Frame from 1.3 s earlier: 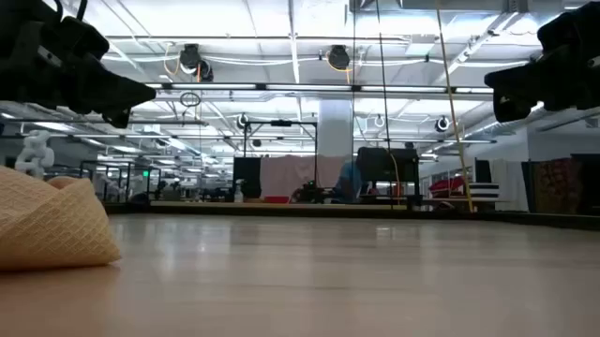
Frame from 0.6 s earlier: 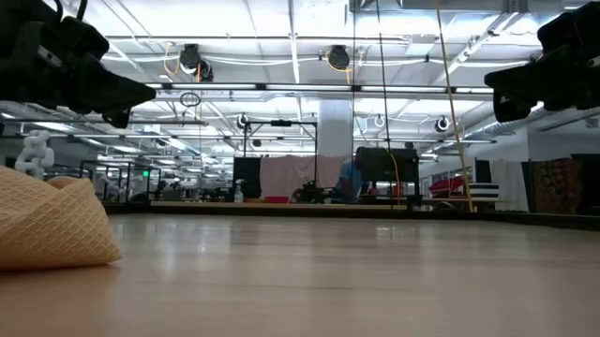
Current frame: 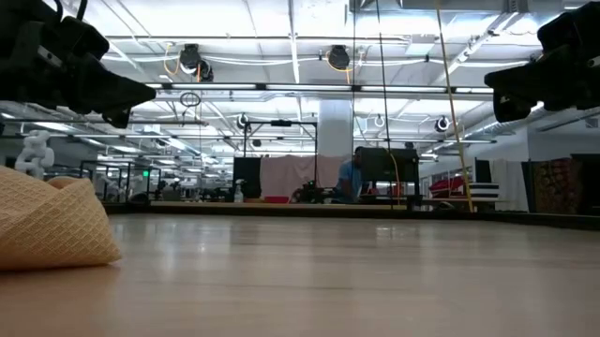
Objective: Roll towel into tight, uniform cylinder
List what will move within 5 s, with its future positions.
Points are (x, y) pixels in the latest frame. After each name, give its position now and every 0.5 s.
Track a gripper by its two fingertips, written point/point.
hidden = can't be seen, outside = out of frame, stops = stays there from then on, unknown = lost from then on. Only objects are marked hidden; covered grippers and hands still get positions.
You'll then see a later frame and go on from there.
robot's left gripper: (156, 91)/(154, 89) (156, 91)/(154, 89) (156, 90)/(154, 89) (156, 91)/(154, 89) (157, 91)/(155, 89) (160, 88)/(158, 87) (166, 69)/(165, 68) outside (148, 44)/(146, 40) (138, 89)/(136, 86) (141, 94)/(139, 91)
robot's right gripper: (486, 80)/(486, 80) (486, 80)/(486, 80) (486, 80)/(486, 80) (485, 78)/(485, 78) (484, 15)/(484, 15) outside outside (357, 80)/(357, 80) (292, 126)/(292, 126) (126, 108)/(143, 124) (75, 186)/(111, 199)

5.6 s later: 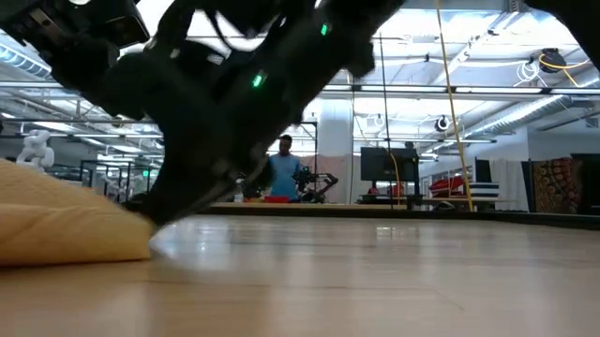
orange waffle-weave towel: (58, 220) (106, 189) (111, 186) (124, 174) (154, 173) (173, 163) (250, 133) (302, 125) (326, 130) stops
robot's left gripper: (144, 111)/(142, 108) (168, 130)/(151, 119) (173, 133)/(168, 131) (220, 48)/(220, 48) (239, 27)/(239, 26) (239, 9)/(238, 9) outside outside (213, 76)/(196, 53) (204, 180)/(193, 182) (213, 195)/(201, 205)
robot's right gripper: (150, 213)/(150, 213) (199, 111)/(199, 111) (212, 118)/(212, 118) (270, 108)/(273, 109) (262, 120)/(289, 117) (273, 95)/(274, 94) outside outside outside outside outside

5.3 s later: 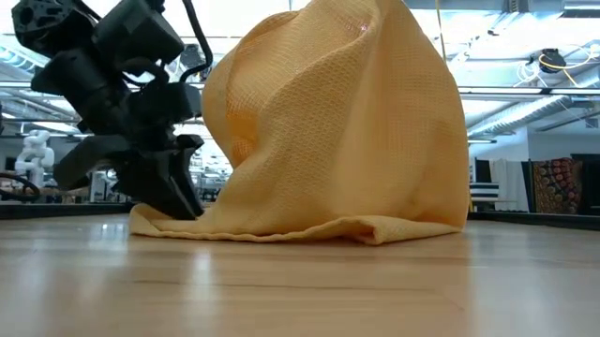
orange waffle-weave towel: (330, 131) (330, 131) (332, 131) (332, 131) (338, 132) (357, 142) (361, 160) (361, 179) (359, 190) (347, 166) (335, 142)
robot's left gripper: (200, 209)/(193, 213) (213, 197)/(212, 198) (198, 184)/(185, 194) (212, 206)/(192, 219) (213, 207)/(211, 208) (230, 84)/(230, 84) (200, 23)/(200, 23) (176, 44)/(176, 44) (171, 40)/(171, 40) (173, 35)/(173, 35) outside
robot's right gripper: outside outside outside outside outside (402, 40)/(402, 40) (433, 62)/(433, 62) outside/(501, 2) (578, 145)/(559, 148) (562, 191)/(550, 183) (483, 111)/(483, 111)

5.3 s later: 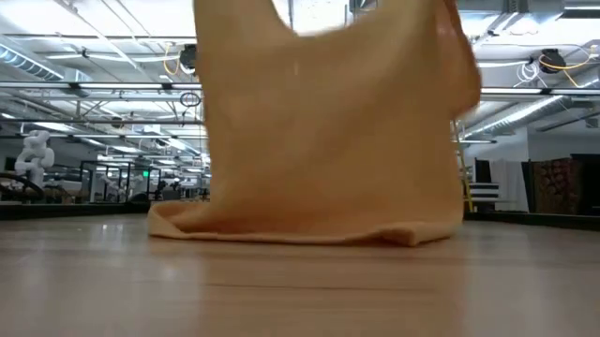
orange waffle-weave towel: (328, 127) (322, 133) (323, 138) (342, 162) (321, 176) (330, 187) (340, 197) (340, 200) (338, 201) (340, 200) (346, 198)
robot's left gripper: outside outside outside outside (190, 15)/(190, 15) (190, 12)/(190, 12) (195, 24)/(195, 24) (197, 30)/(197, 30) (200, 35)/(200, 35) stops
robot's right gripper: outside outside outside (436, 38)/(436, 39) (493, 37)/(483, 47) (455, 151)/(449, 145) (585, 181)/(557, 192) (549, 188)/(532, 186) (537, 243)/(513, 223) (519, 221)/(518, 220) (510, 176)/(507, 176)

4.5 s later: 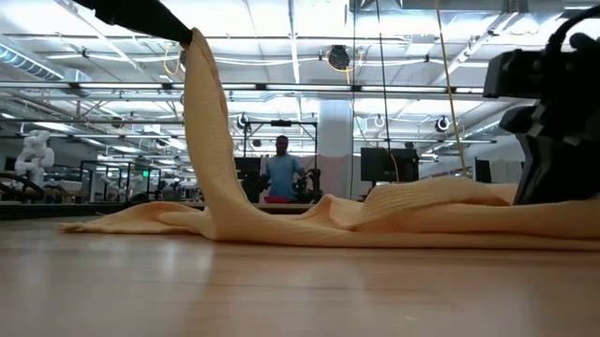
orange waffle-weave towel: (340, 200) (346, 198) (346, 199) (343, 202) (345, 199) (323, 140) (311, 118) (295, 119) (263, 156) (244, 187) (220, 189)
robot's left gripper: (200, 35)/(200, 35) (200, 35)/(200, 35) (202, 47)/(202, 47) (203, 47)/(203, 47) (205, 46)/(205, 46) outside outside outside outside outside outside
robot's right gripper: (519, 221)/(518, 220) (510, 176)/(507, 176) (506, 175)/(505, 175) (516, 224)/(507, 214) (484, 169)/(484, 169) outside outside outside (511, 44)/(511, 44) outside outside

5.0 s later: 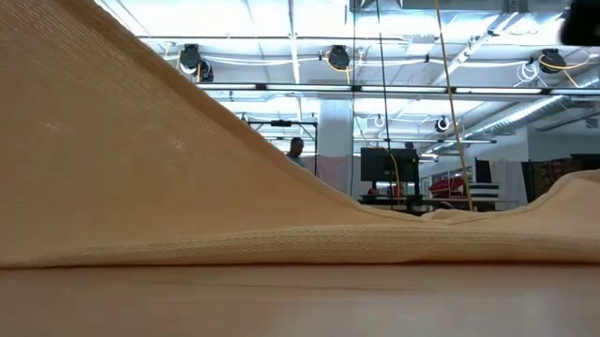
orange waffle-weave towel: (220, 189) (214, 191) (214, 191) (214, 191) (214, 191) (214, 191) (217, 188) (225, 181) (207, 183) (202, 183) (211, 178)
robot's right gripper: outside (452, 162)/(457, 162) (438, 200)/(443, 200) (462, 211)/(462, 211) (448, 203)/(453, 201) (448, 220)/(448, 219) (510, 175)/(510, 174) (563, 149)/(564, 148) (573, 151)/(578, 143) (556, 156)/(557, 150) (526, 192)/(519, 183)

